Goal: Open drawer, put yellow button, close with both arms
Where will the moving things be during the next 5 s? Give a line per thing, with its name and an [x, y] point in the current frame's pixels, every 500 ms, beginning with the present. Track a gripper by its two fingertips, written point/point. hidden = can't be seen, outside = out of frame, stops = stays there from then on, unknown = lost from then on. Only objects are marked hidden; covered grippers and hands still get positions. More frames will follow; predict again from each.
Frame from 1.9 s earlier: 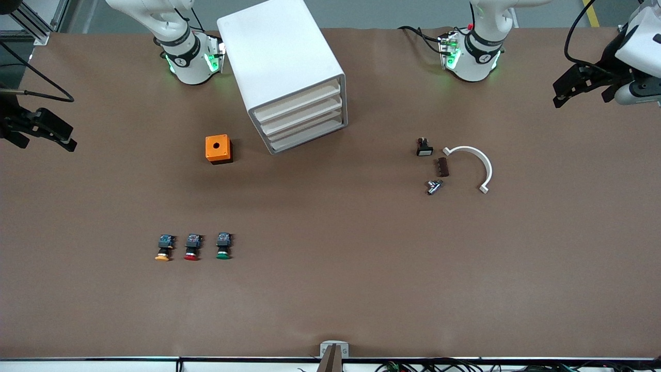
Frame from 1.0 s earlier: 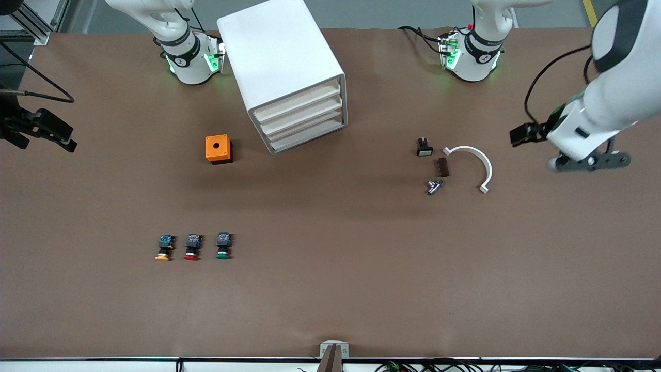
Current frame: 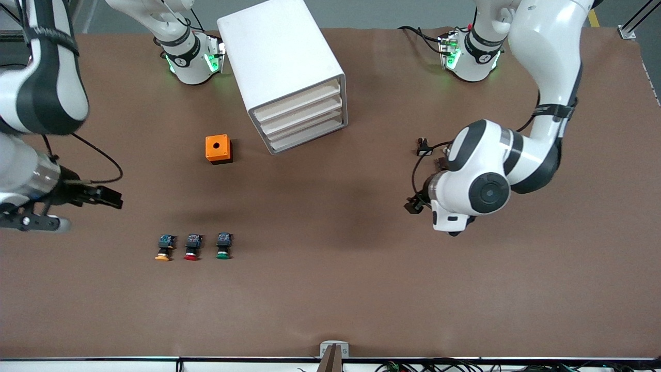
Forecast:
yellow push button: [165, 247] [165, 247] [165, 247] [165, 247] [166, 247] [157, 247] [150, 231] [168, 200] [219, 179] [270, 158] [299, 147]
white drawer: [283, 61] [283, 61] [283, 61] [283, 61] [283, 61] [283, 61] [283, 63] [286, 71] [292, 86] [298, 101] [301, 107]
robot's left gripper: [409, 198]/[430, 176] [367, 184]/[370, 153] [343, 159]/[338, 131] [332, 135]/[329, 117] [321, 118]/[316, 104] [312, 106]/[307, 94] [306, 99]/[305, 96] [316, 121]/[316, 118] [332, 147]/[331, 140] [345, 172]/[343, 149] [365, 196]/[371, 166]
robot's right gripper: [84, 203]/[120, 206] [128, 231]/[157, 234] [148, 234]/[175, 237] [156, 235]/[180, 237] [164, 237]/[175, 237] [160, 241]/[172, 242] [150, 220]/[163, 222] [164, 175]/[176, 182] [224, 150]/[234, 160] [291, 135]/[298, 147] [311, 135]/[317, 146]

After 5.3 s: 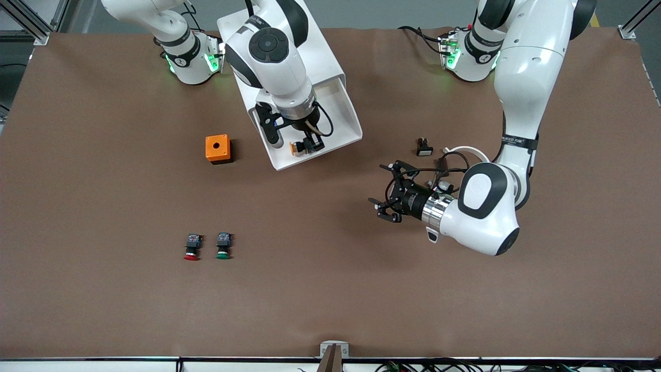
yellow push button: [304, 147] [305, 148] [305, 148] [305, 148] [305, 148] [294, 122] [288, 105] hidden [287, 103] stops
white drawer: [301, 107] [301, 107] [301, 107] [301, 107] [301, 107] [290, 80] [284, 62] stops
robot's left gripper: [370, 196]/[380, 166] [373, 196]/[389, 169] [366, 193]/[388, 172] [345, 185]/[370, 168] [318, 162]/[345, 149] [299, 137]/[325, 125] [291, 121]/[316, 108] [294, 126]/[320, 112] [356, 182]/[383, 163] [430, 182]/[463, 162] [520, 162]/[559, 145]
robot's right gripper: [314, 136]/[320, 147] [303, 136]/[314, 161] [211, 153]/[237, 175] [105, 181]/[137, 193] [33, 167]/[74, 171] [37, 165]/[77, 168] [27, 160]/[68, 163] [29, 154]/[71, 157] stops

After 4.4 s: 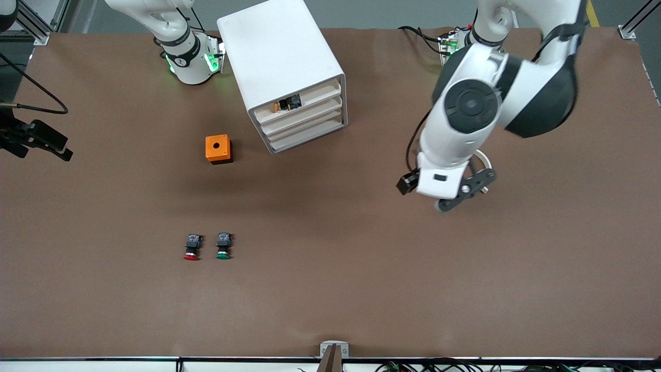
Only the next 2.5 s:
robot's left gripper: [408, 188]/[438, 168] [494, 170]/[531, 152] [565, 136]/[607, 124] [574, 124]/[617, 113] [554, 122]/[597, 113] [547, 114]/[591, 109]

